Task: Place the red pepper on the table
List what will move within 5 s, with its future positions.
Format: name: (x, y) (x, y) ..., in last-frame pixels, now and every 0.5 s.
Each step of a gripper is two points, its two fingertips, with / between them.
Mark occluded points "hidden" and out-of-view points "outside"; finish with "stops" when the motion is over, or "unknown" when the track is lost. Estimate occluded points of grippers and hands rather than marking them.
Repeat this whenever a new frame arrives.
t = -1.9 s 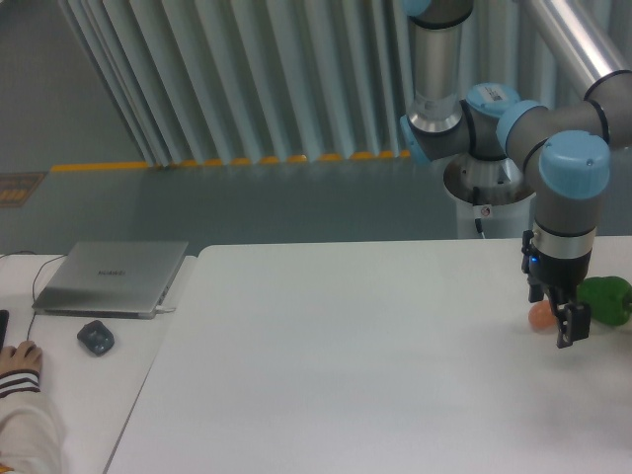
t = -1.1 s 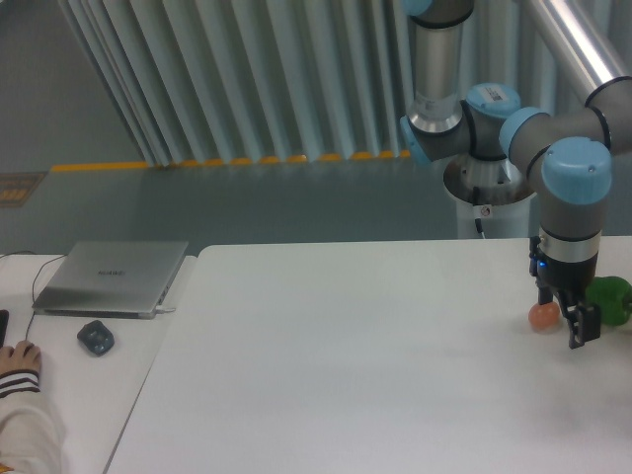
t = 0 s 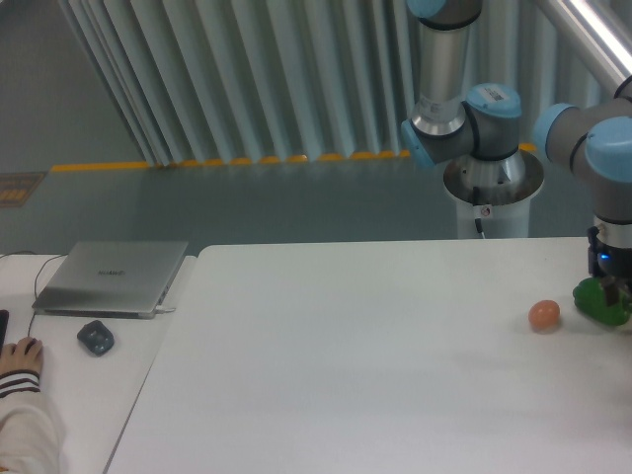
gripper: outside/(615, 305) outside outside outside outside outside outside outside outside outside outside

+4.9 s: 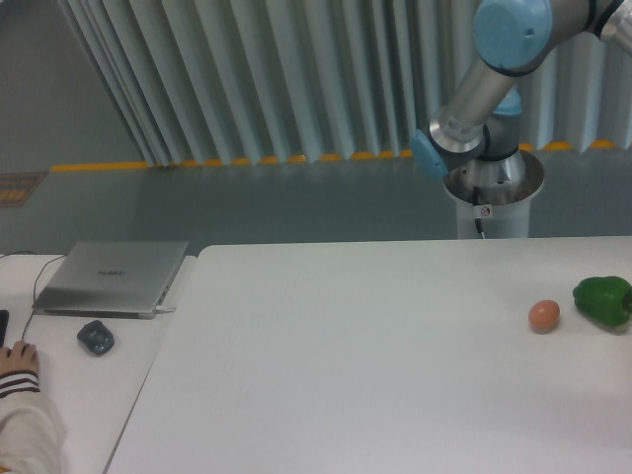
red bell pepper: hidden hidden hidden hidden hidden hidden hidden hidden (630, 340) (605, 348) (572, 358)
gripper: outside outside outside outside outside outside outside outside outside outside/(609, 324) (576, 361)/(555, 348)

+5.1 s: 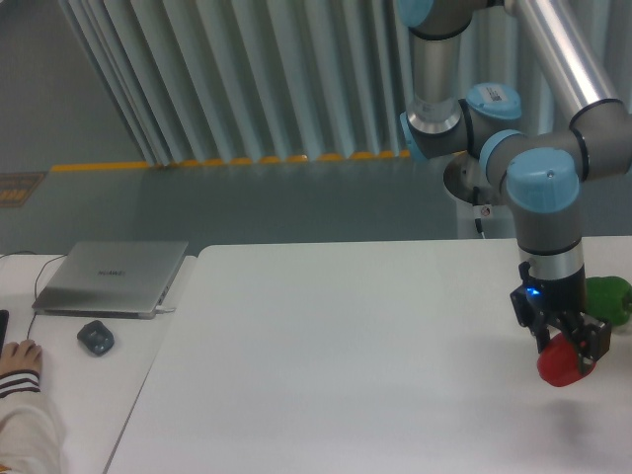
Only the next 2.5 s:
red bell pepper: (565, 360) (540, 377) (523, 378) (531, 379) (540, 381) (543, 381)
gripper: (577, 366)/(553, 354) (554, 385)/(530, 376) (536, 383)/(516, 372) (550, 386)/(517, 370) (558, 387)/(511, 365) (567, 375)/(531, 342)

